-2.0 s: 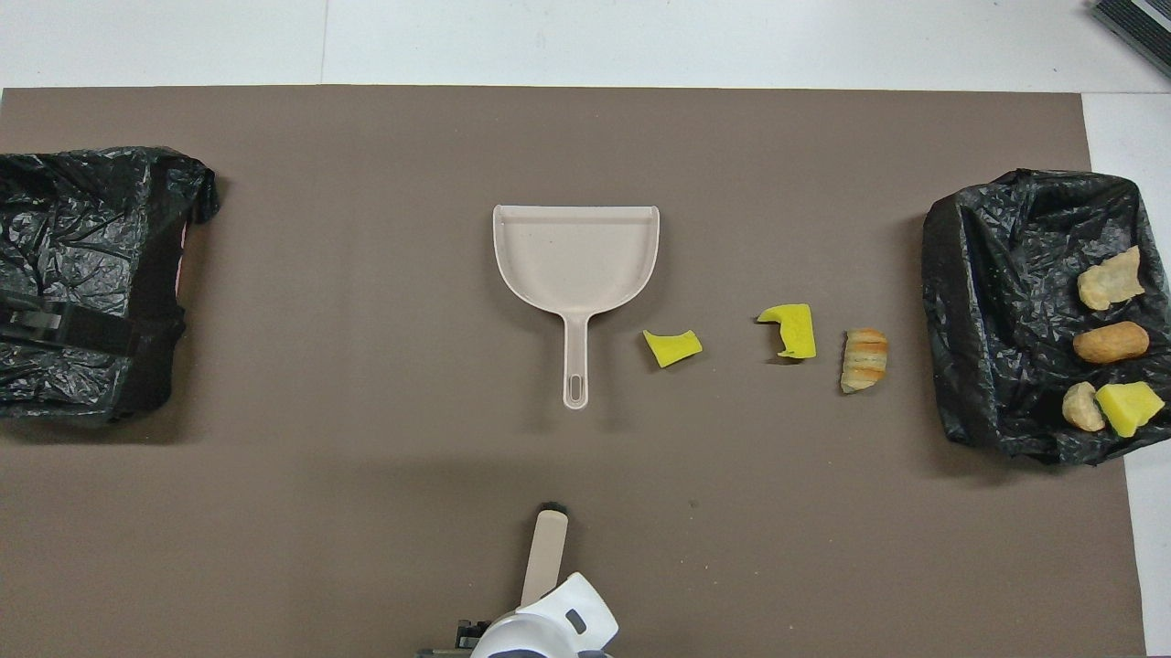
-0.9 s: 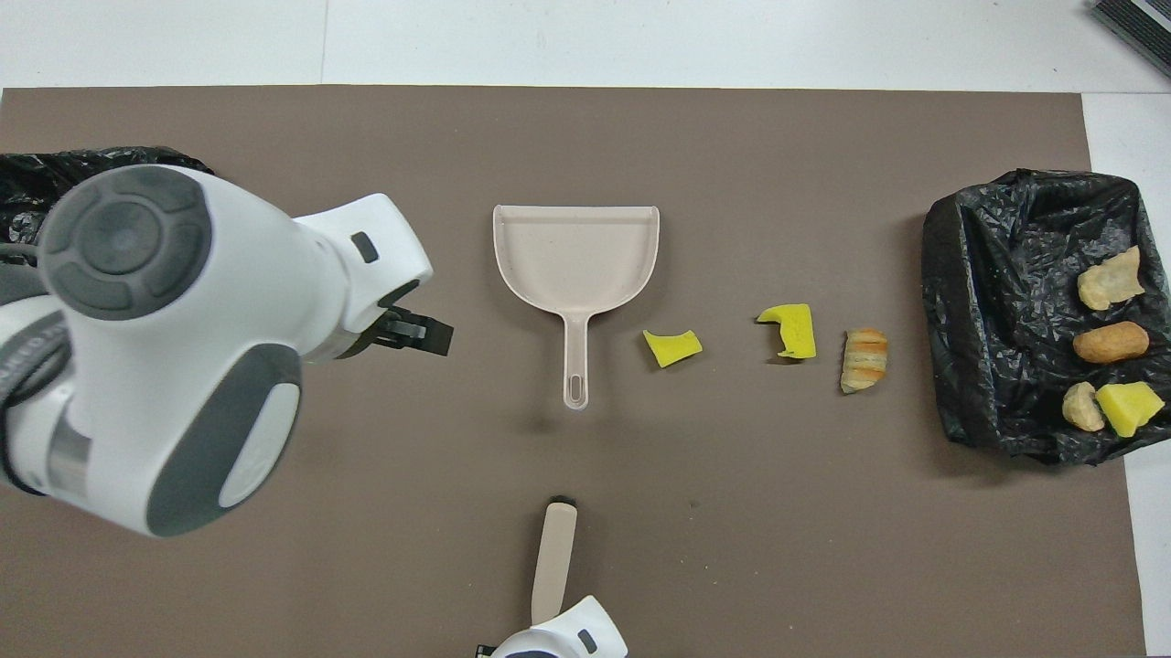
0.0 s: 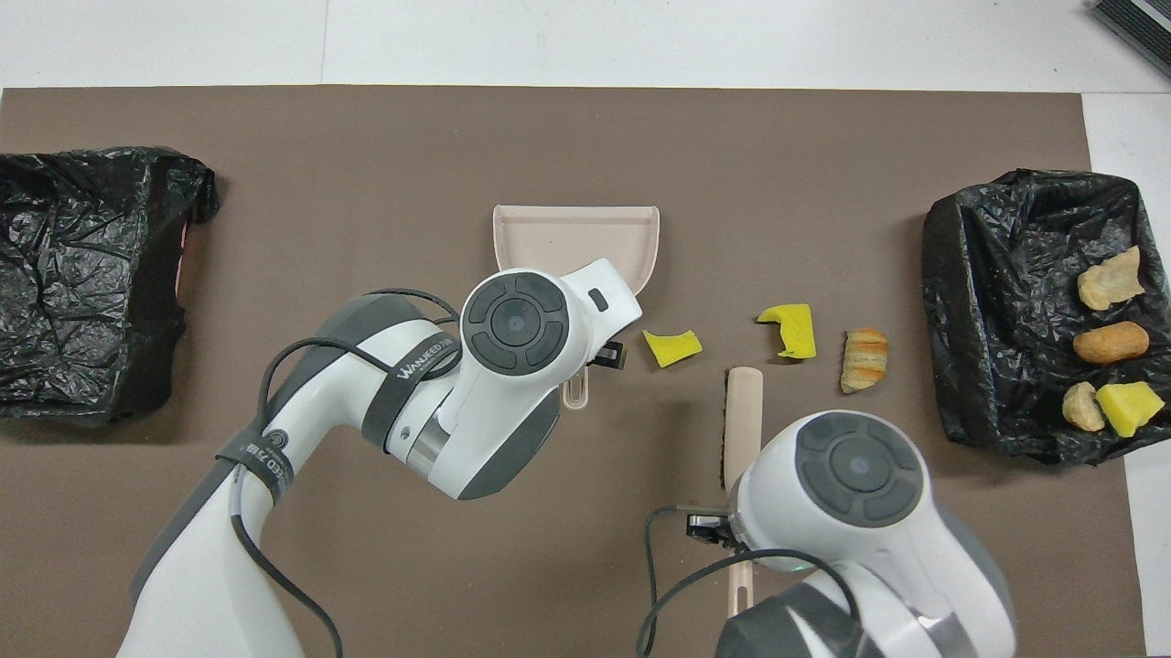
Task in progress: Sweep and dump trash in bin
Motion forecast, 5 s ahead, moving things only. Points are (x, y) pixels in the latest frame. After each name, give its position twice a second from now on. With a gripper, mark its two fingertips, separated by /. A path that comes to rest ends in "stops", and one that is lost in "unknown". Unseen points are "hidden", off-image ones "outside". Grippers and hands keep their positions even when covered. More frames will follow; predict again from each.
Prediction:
beige dustpan: (576, 280) (576, 280) (576, 280) (583, 278) (576, 274) (535, 280) (525, 321) (504, 343) (514, 370) (517, 381) (511, 383)
beige hand brush: (741, 484) (859, 398) (937, 386) (918, 385) (852, 384) (794, 389) (758, 402) (755, 403) (684, 425) (612, 442) (606, 444)
small yellow sponge piece: (671, 347) (671, 347) (671, 347) (671, 347) (671, 347) (669, 349) (644, 363) (639, 368) (592, 382) (528, 386) (485, 385)
larger yellow sponge piece: (790, 329) (790, 329) (790, 329) (790, 329) (772, 325) (728, 330) (695, 338) (691, 339) (629, 349) (561, 351) (528, 349)
striped croissant piece: (864, 360) (864, 360) (864, 360) (860, 360) (812, 368) (757, 378) (721, 387) (718, 388) (649, 402) (571, 414) (526, 421)
robot's left gripper: (597, 350)/(527, 336) (608, 359)/(541, 345) (606, 364)/(541, 351) (586, 360)/(559, 356) (571, 353)/(548, 347) (491, 358)/(470, 343) (452, 368)/(438, 346) (407, 376)/(400, 352) (414, 410)/(408, 385) stops
robot's right gripper: (750, 541)/(728, 538) (885, 448)/(863, 451) (977, 429)/(955, 432) (943, 431)/(924, 435) (870, 420)/(852, 426) (821, 427)/(803, 433) (779, 443)/(761, 447) (776, 443)/(759, 447) (715, 460)/(697, 463) (614, 486)/(596, 488) (603, 493)/(584, 494)

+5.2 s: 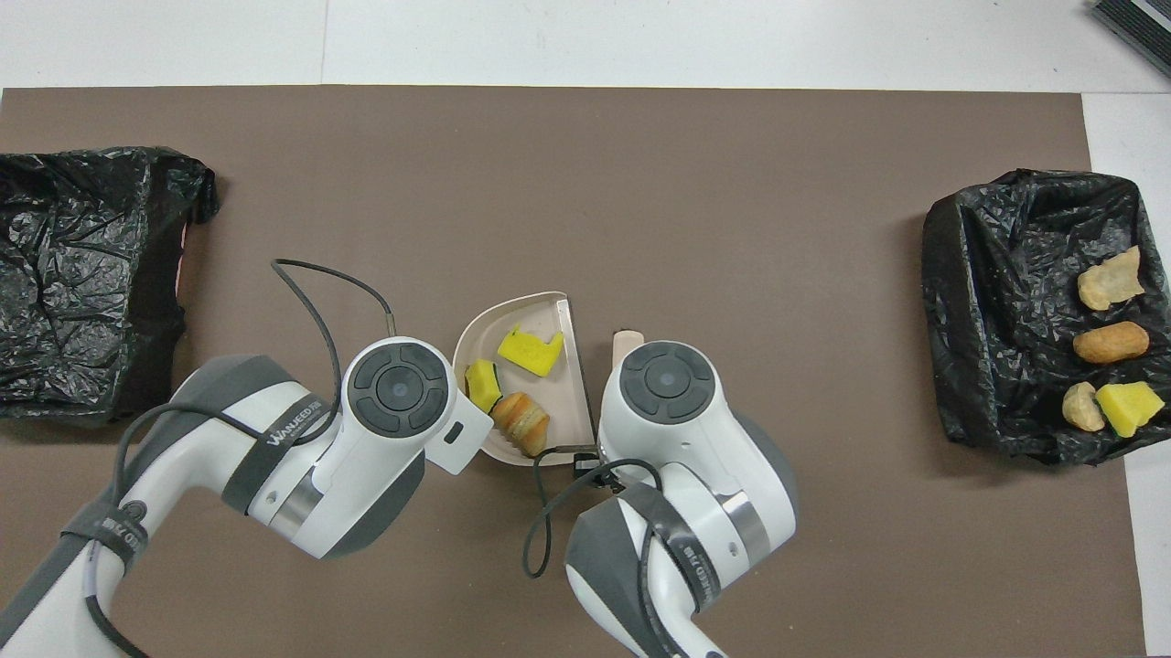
beige dustpan: (507, 384) (444, 360) (292, 331) (129, 296) (28, 296) (0, 298) (0, 274) hidden hidden (11, 251) (106, 244)
beige hand brush: (631, 439) (636, 479) (595, 564) stops
small yellow sponge piece: (481, 384) (415, 362) (261, 334) (103, 311) hidden hidden (3, 302) (2, 307) (2, 307) hidden (2, 307)
larger yellow sponge piece: (531, 349) (468, 327) (321, 294) (160, 258) (39, 262) (5, 265) (13, 252) hidden (9, 245) (9, 245) hidden
striped croissant piece: (521, 422) (454, 401) (305, 374) (156, 344) (33, 347) (6, 346) (61, 337) (91, 333) stops
robot's left gripper: (404, 412)/(400, 388) (330, 382)/(328, 356) (153, 355)/(150, 327) outside outside outside outside outside outside outside outside
robot's right gripper: (638, 483)/(619, 483) (651, 532)/(631, 533) (610, 611)/(590, 613) (627, 582)/(565, 583) (693, 484)/(612, 486) (834, 361)/(748, 377) (1031, 298)/(939, 331) (1140, 308)/(1038, 331) (1127, 317)/(1023, 329) (1128, 317)/(1023, 329) (1121, 317)/(1016, 321)

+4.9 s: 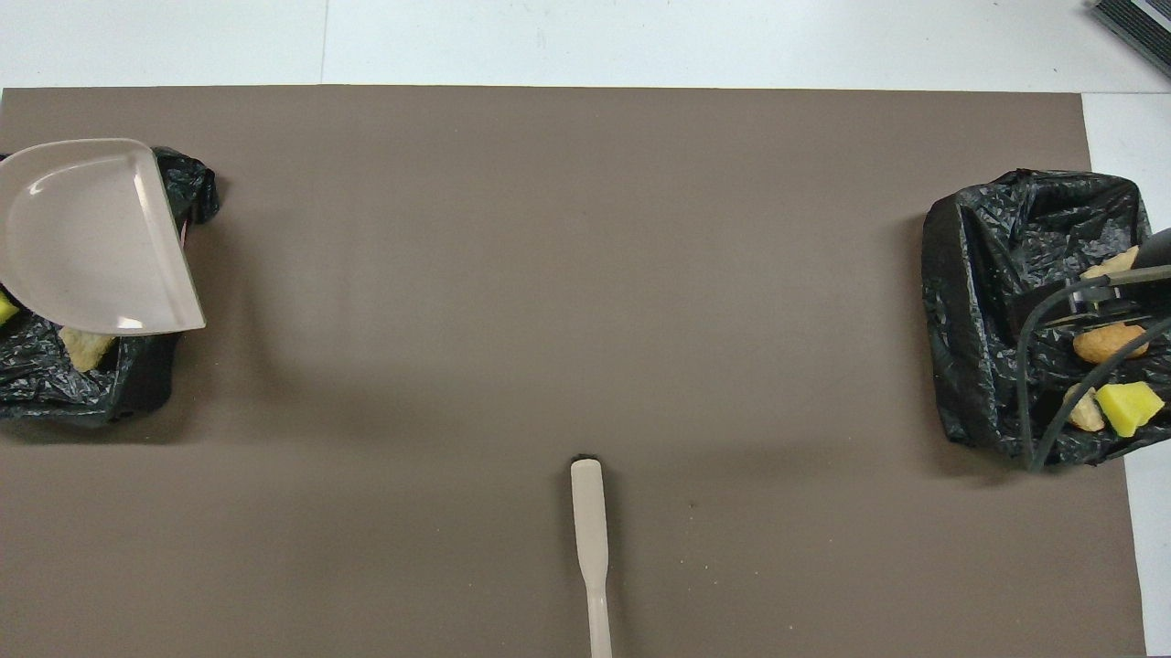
beige dustpan: (77, 243) (236, 243) (380, 239) (488, 239) (557, 256) (578, 265) (587, 271) stops
robot's left gripper: outside (139, 305)/(121, 283) (340, 306)/(316, 293) (500, 302)/(475, 301) (566, 337)/(541, 337) (580, 336)/(555, 336) (597, 350)/(562, 348) (559, 332)/(492, 333) (428, 307)/(347, 303) (282, 298)/(183, 287) (148, 287)/(32, 270)

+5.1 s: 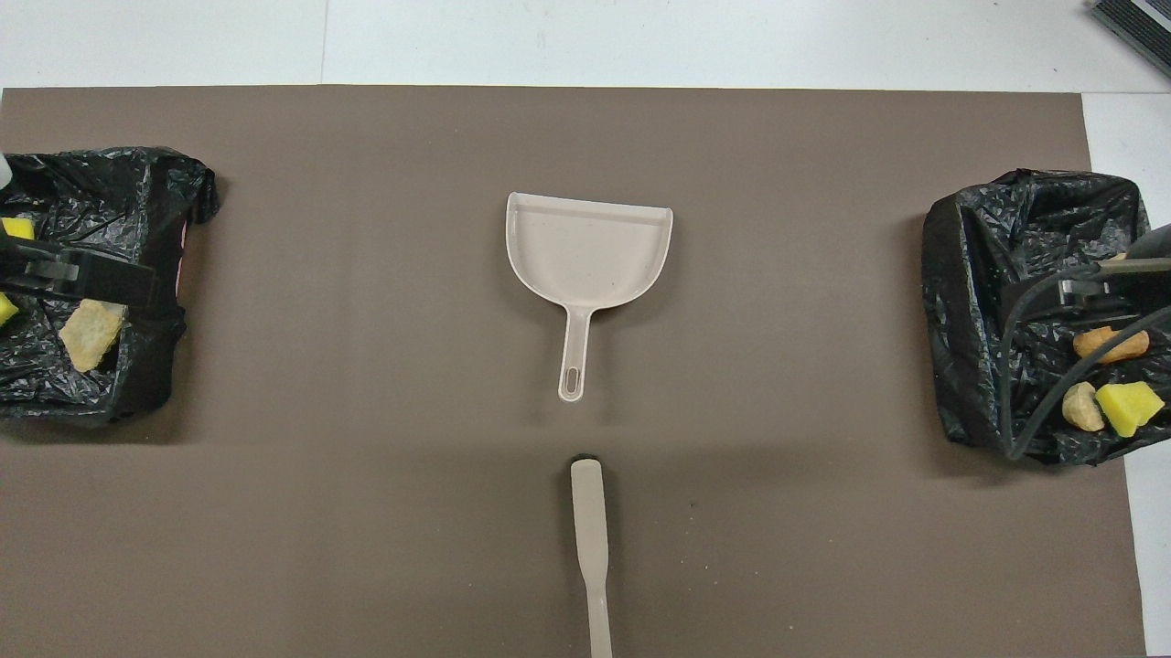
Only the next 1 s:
robot's left gripper: (142, 294)/(26, 277) (116, 329)/outside (84, 319)/outside

